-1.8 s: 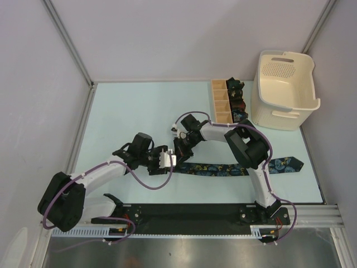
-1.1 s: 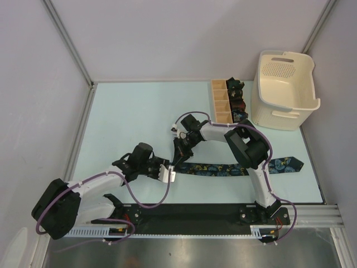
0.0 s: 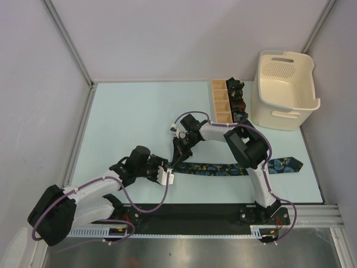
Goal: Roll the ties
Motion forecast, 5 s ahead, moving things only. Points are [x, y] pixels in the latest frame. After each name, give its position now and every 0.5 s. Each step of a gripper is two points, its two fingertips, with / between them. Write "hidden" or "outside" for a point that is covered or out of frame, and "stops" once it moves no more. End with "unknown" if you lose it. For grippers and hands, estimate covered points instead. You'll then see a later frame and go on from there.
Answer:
robot's left gripper: [166, 160]/[164, 173] [161, 154]/[162, 167] [165, 162]/[165, 167] [172, 163]/[172, 168] [173, 165]/[173, 169] [173, 165]/[173, 169] [173, 163]/[173, 171] [168, 155]/[169, 168] [175, 156]/[175, 172] [176, 166]/[175, 171] [171, 160]/[171, 173]
robot's right gripper: [173, 165]/[173, 165] [174, 166]/[174, 166] [174, 166]/[174, 166] [174, 166]/[174, 166] [178, 162]/[179, 163] [177, 163]/[180, 164] [179, 165]/[179, 165] [184, 166]/[184, 166] stops

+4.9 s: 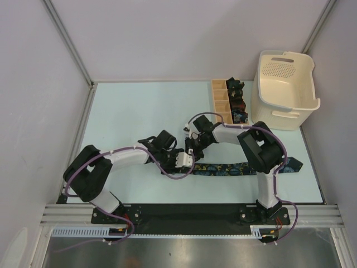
robot's left gripper: [176, 162]/[174, 173] [170, 156]/[170, 168] [176, 160]/[176, 167] [177, 158]/[176, 170] [175, 161]/[175, 168] [183, 165]/[183, 171] [184, 165]/[184, 172] stops

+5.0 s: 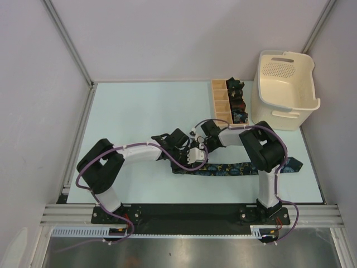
robot's left gripper: [184, 165]/[184, 173] [176, 157]/[178, 171] [182, 161]/[181, 177] [184, 165]/[184, 173] [184, 166]/[184, 172] [184, 166]/[184, 172] [184, 166]/[184, 172] [182, 159]/[182, 173] [185, 153]/[187, 168] [189, 162]/[192, 174] [189, 163]/[192, 172]
robot's right gripper: [186, 169]/[186, 169] [189, 170]/[189, 170] [190, 170]/[190, 170] [189, 170]/[189, 170] [190, 169]/[191, 170] [188, 164]/[192, 166] [187, 166]/[190, 167] [191, 168]/[191, 168] [193, 168]/[193, 168] stops

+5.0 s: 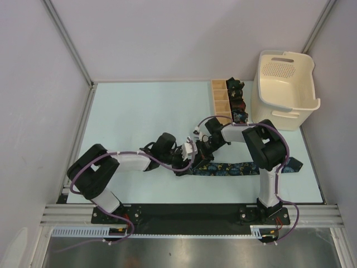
robot's left gripper: [190, 163]/[192, 173] [195, 165]/[196, 170] [197, 165]/[198, 170] [194, 167]/[195, 171] [193, 167]/[194, 172] [193, 167]/[193, 172] [190, 164]/[192, 176] [189, 161]/[192, 176] [197, 167]/[197, 173] stops
robot's right gripper: [194, 168]/[194, 168] [196, 167]/[197, 168] [200, 160]/[203, 162] [200, 167]/[202, 168] [196, 163]/[199, 165] [194, 167]/[196, 169] [197, 169]/[197, 169] [202, 170]/[202, 170] [203, 170]/[204, 170] [201, 163]/[205, 165] [202, 167]/[202, 167]

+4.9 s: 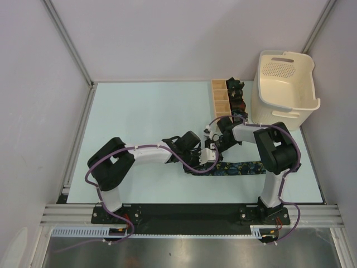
dark floral tie: [245, 168] [246, 168] [247, 168] [246, 168] [242, 166] [239, 166] [241, 166] [243, 166] [241, 166] [235, 166] [235, 166]
robot's left gripper: [197, 167]/[197, 172] [197, 161]/[199, 176] [205, 161]/[207, 173] [203, 165]/[203, 170] [196, 163]/[197, 168] [195, 163]/[195, 169] [192, 160]/[194, 171] [195, 154]/[198, 171] [202, 163]/[202, 172] [194, 165]/[194, 172] [194, 165]/[194, 172]
robot's right gripper: [201, 167]/[201, 167] [209, 168]/[209, 168] [210, 169]/[210, 169] [205, 164]/[213, 168] [202, 158]/[207, 162] [198, 163]/[201, 165] [200, 164]/[200, 164] [208, 167]/[208, 167] [205, 168]/[205, 168] [200, 164]/[202, 165] [197, 165]/[201, 167]

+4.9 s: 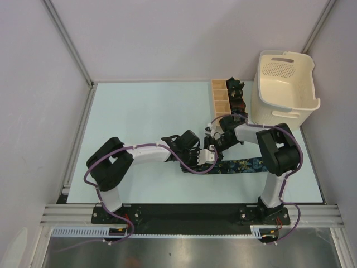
dark floral tie: [235, 166] [235, 166] [237, 166] [237, 165] [235, 165] [234, 165] [235, 165] [232, 166] [226, 166] [223, 166] [223, 166]
robot's left gripper: [194, 165]/[194, 172] [193, 163]/[194, 174] [199, 154]/[201, 171] [201, 164]/[201, 172] [200, 165]/[200, 171] [198, 163]/[198, 173] [200, 158]/[200, 174] [201, 157]/[201, 173] [192, 165]/[192, 175] [187, 163]/[187, 171] [187, 163]/[187, 170]
robot's right gripper: [199, 163]/[202, 165] [200, 167]/[200, 167] [207, 169]/[207, 169] [205, 168]/[205, 168] [203, 160]/[206, 162] [202, 165]/[202, 165] [209, 166]/[209, 166] [202, 169]/[202, 169] [196, 170]/[196, 170] [193, 166]/[194, 167] [191, 161]/[195, 162]

